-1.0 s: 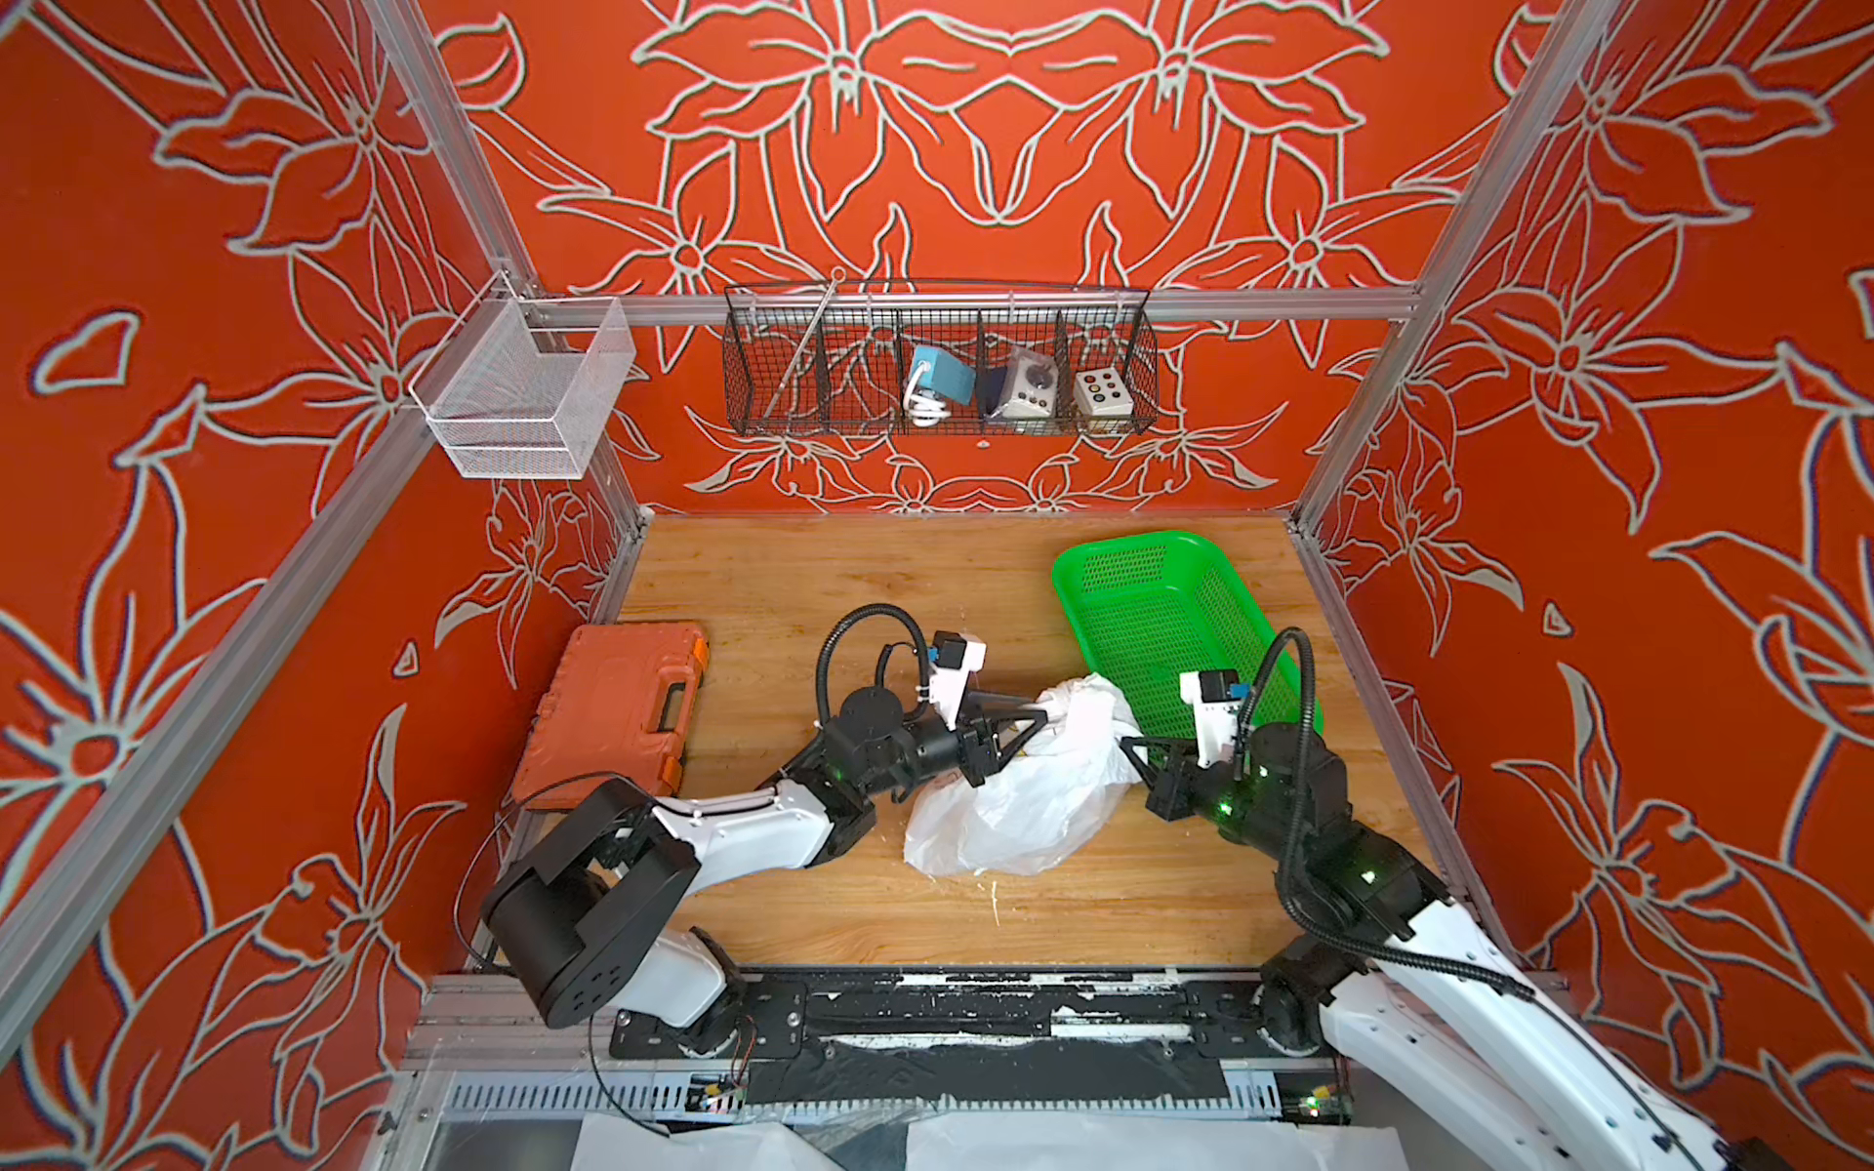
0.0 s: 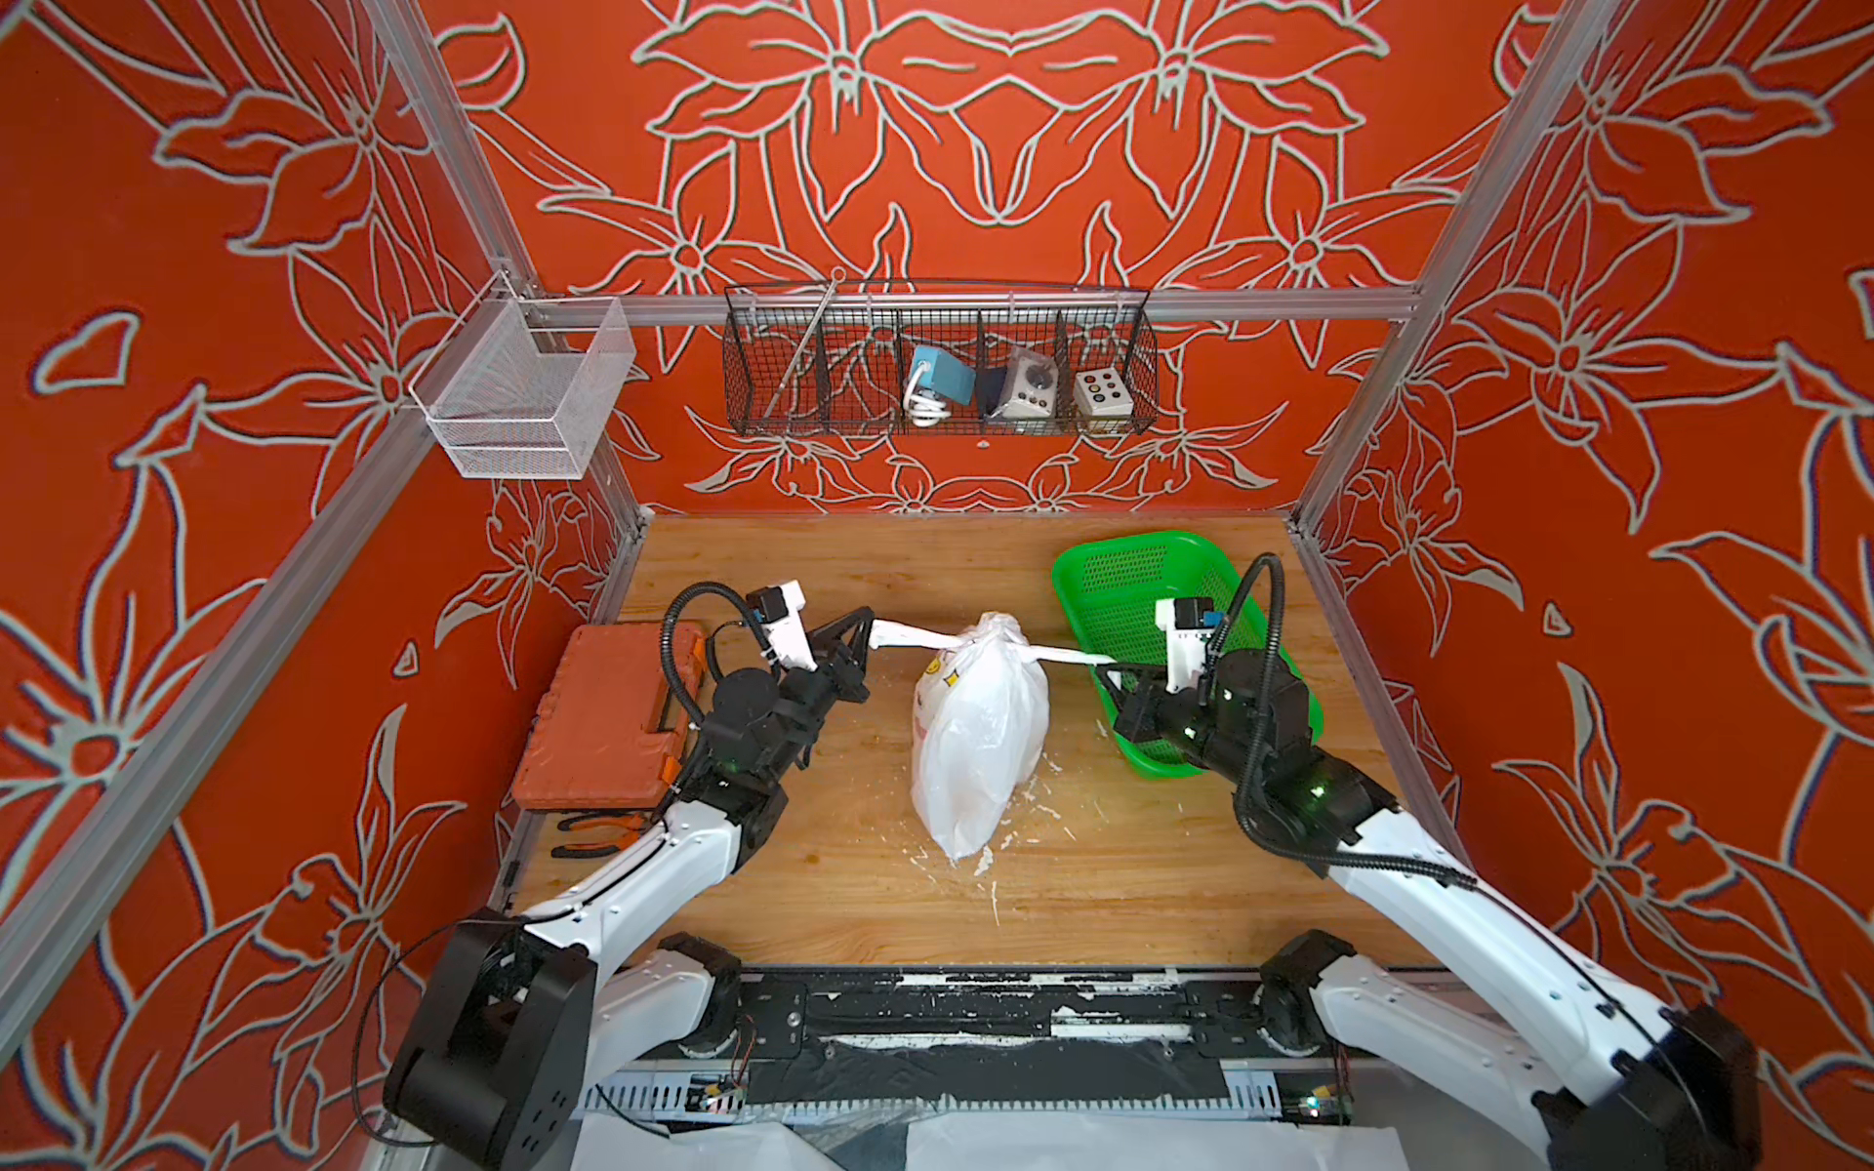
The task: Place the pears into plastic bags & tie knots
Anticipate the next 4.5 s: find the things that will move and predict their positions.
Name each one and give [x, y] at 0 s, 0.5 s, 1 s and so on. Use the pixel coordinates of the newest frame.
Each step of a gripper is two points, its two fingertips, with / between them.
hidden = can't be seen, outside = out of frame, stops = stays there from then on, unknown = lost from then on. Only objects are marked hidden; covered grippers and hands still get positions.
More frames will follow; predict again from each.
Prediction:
robot's left gripper: [864, 610]/[865, 610] [806, 670]/[807, 669] [733, 613]/[800, 599] [712, 704]/[787, 697] [733, 707]/[803, 706] [735, 698]/[805, 698] stops
robot's right gripper: [1103, 666]/[1104, 666] [1145, 712]/[1146, 712] [1170, 635]/[1240, 651] [1210, 675]/[1288, 683] [1214, 682]/[1288, 688] [1211, 673]/[1285, 679] [1210, 673]/[1284, 679] [1210, 676]/[1285, 682] [1197, 674]/[1269, 675] [1192, 675]/[1264, 673]

